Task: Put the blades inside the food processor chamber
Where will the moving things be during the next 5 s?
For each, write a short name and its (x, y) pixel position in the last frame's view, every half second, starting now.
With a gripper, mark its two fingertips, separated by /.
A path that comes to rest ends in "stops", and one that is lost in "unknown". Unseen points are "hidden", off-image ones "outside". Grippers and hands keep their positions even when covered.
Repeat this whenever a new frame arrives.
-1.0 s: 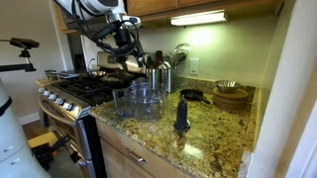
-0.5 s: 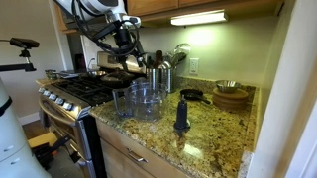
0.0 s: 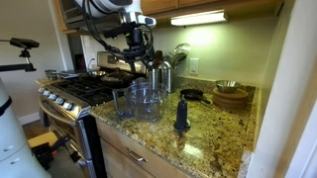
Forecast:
dark gray food processor blade: (182, 117) (182, 117) (182, 117) (182, 117) (182, 117) (182, 117) (182, 117) (183, 117) (181, 118) (184, 108) (186, 89)
gripper: (150, 71)/(135, 72) (169, 82)/(154, 79) (175, 86)/(159, 83) (181, 90)/(166, 86) (189, 98)/(173, 92) (190, 104)/(176, 98) (191, 110)/(177, 103) (189, 111)/(179, 107) (186, 111)/(179, 108) (187, 103)/(180, 100) (194, 81)/(185, 80)

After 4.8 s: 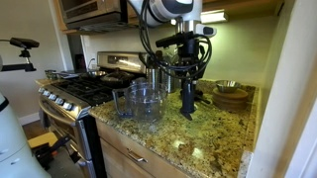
dark gray food processor blade: (188, 97) (182, 78) (159, 63) (153, 70) (147, 78) (147, 83) (148, 89) (148, 94) (149, 96) (148, 97) (148, 99)
gripper: (193, 91)/(184, 89) (187, 65)/(179, 66) (164, 52)/(155, 53) (150, 56)/(142, 56) (151, 69)/(143, 69) (150, 78)/(143, 78) (152, 84)/(145, 83) (154, 88)/(146, 87) (154, 91)/(147, 89) (154, 91)/(146, 89) (152, 93)/(144, 92)

